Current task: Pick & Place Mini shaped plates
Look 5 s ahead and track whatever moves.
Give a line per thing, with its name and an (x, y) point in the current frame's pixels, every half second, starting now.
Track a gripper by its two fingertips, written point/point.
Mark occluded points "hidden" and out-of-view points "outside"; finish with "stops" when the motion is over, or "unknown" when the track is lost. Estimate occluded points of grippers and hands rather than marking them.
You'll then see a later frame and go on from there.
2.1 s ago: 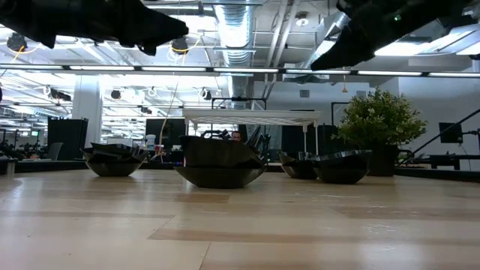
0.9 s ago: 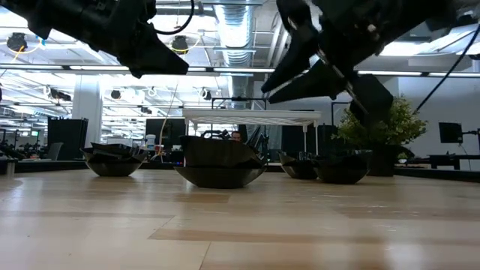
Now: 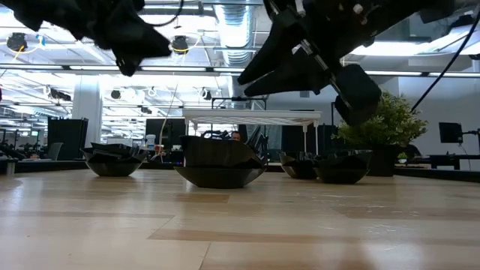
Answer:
small black square plate: (251, 143) (251, 143) (251, 143) (251, 143) (251, 143) (251, 143) (251, 143) (251, 143) (250, 143) (251, 135) (270, 107)
robot's left gripper: (170, 92)/(168, 86) (159, 72)/(156, 66) stops
robot's right gripper: (245, 91)/(240, 83) (246, 86)/(241, 77) (269, 93)/(261, 87) (262, 116)/(254, 108) (263, 119)/(252, 109) (264, 128)/(249, 117) (260, 133)/(249, 125) (263, 135)/(255, 130) (260, 133)/(260, 133) (260, 131)/(260, 131) (268, 101)/(268, 101)

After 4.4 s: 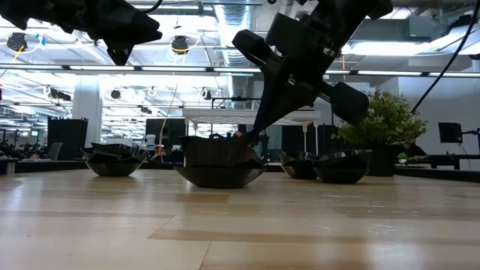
small black square plate: (247, 141) (266, 113) (285, 84) (309, 90) (295, 102) (299, 106) (301, 107) (302, 108) stops
robot's left gripper: (160, 73)/(157, 67) (160, 72)/(158, 66) (161, 68)/(159, 62) (161, 67)/(159, 61) (161, 67)/(159, 61) (161, 67)/(159, 61) (161, 67)/(159, 61) (161, 67)/(159, 61) (161, 67)/(159, 61) (161, 67)/(159, 61) (171, 76)/(170, 71)
robot's right gripper: (258, 129)/(257, 129) (262, 107)/(262, 107) (289, 68)/(289, 68) (317, 85)/(317, 85) (304, 97)/(304, 97) (307, 101)/(307, 101) (309, 102)/(309, 102) (309, 102)/(309, 102) (310, 105)/(310, 102) (310, 94)/(309, 89) (297, 63)/(298, 60)

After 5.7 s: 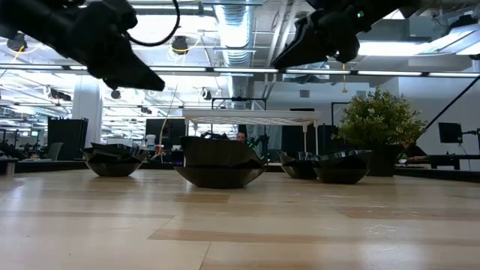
robot's left gripper: (162, 126)/(162, 125) (133, 166)/(131, 166) (109, 183)/(102, 184) (121, 170)/(115, 175) (122, 171)/(118, 176) (123, 171)/(119, 176) (122, 172)/(121, 175) (116, 179)/(113, 184) (116, 179)/(113, 184) (114, 182)/(114, 182) (118, 179)/(117, 179)
robot's right gripper: (275, 66)/(274, 64) (281, 75)/(279, 74) (281, 75)/(279, 74) (281, 76)/(280, 75) (286, 81)/(284, 81) stops

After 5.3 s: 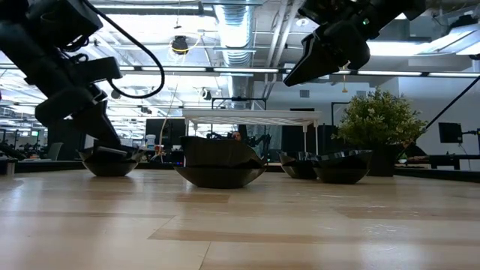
small black square plate: (115, 149) (139, 110) (163, 71) (178, 93) (186, 119) (190, 113) (189, 113) (188, 113) (189, 110) (192, 104) (193, 102)
robot's left gripper: (119, 177)/(119, 177) (134, 158)/(133, 158) (161, 107)/(161, 107) (172, 118)/(172, 118) (182, 150)/(182, 150) (185, 146)/(184, 146) (185, 145)/(185, 146) (181, 148)/(181, 148) (182, 145)/(182, 145) (185, 139)/(185, 140) (186, 137)/(186, 137)
robot's right gripper: (287, 83)/(285, 82) (287, 83)/(285, 82) (263, 67)/(265, 68) (233, 69)/(234, 70) (228, 68)/(231, 72) (210, 80)/(214, 86) (191, 96)/(194, 102) (202, 105)/(204, 112) (203, 101)/(204, 110) (201, 99)/(202, 105) (201, 101)/(202, 105)

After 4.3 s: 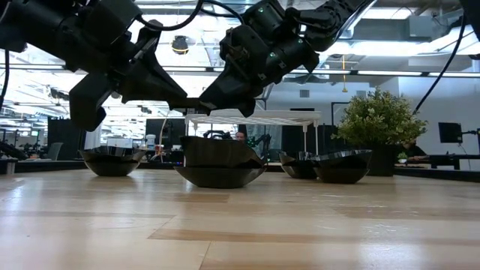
small black square plate: (191, 106) (193, 103) (193, 103) (194, 104) (205, 100) (234, 75) (278, 61) (292, 80) (303, 97) (302, 100) (301, 101)
robot's left gripper: (184, 141)/(184, 141) (186, 138)/(186, 138) (186, 136)/(186, 137) (187, 135)/(186, 138) (189, 128)/(185, 139) (185, 79)/(185, 81) (189, 89)/(192, 86) (190, 84)/(192, 82) stops
robot's right gripper: (201, 98)/(202, 106) (201, 100)/(202, 105) (202, 103)/(202, 103) (201, 102)/(201, 102) (213, 93)/(213, 93) (245, 62)/(245, 62) (296, 54)/(296, 54) (319, 76)/(319, 76) (310, 93)/(310, 93) stops

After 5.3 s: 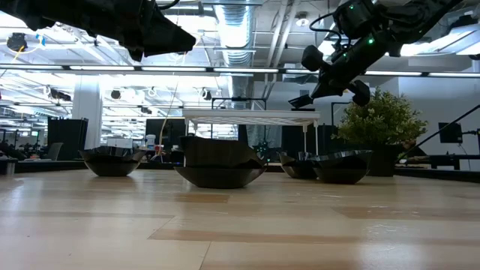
robot's left gripper: (191, 83)/(193, 81) (191, 83)/(193, 81) (191, 83)/(193, 81) (193, 78)/(192, 75) (202, 67)/(201, 62) (221, 131)/(224, 128) (213, 156)/(217, 155) (202, 169)/(207, 168) (200, 168)/(205, 168) (202, 165)/(208, 165) (198, 179)/(205, 179)
robot's right gripper: (311, 96)/(311, 96) (311, 96)/(311, 96) (308, 93)/(314, 97) (300, 52)/(305, 55) (300, 55)/(300, 56) (306, 74)/(304, 73) (308, 79)/(307, 78) stops

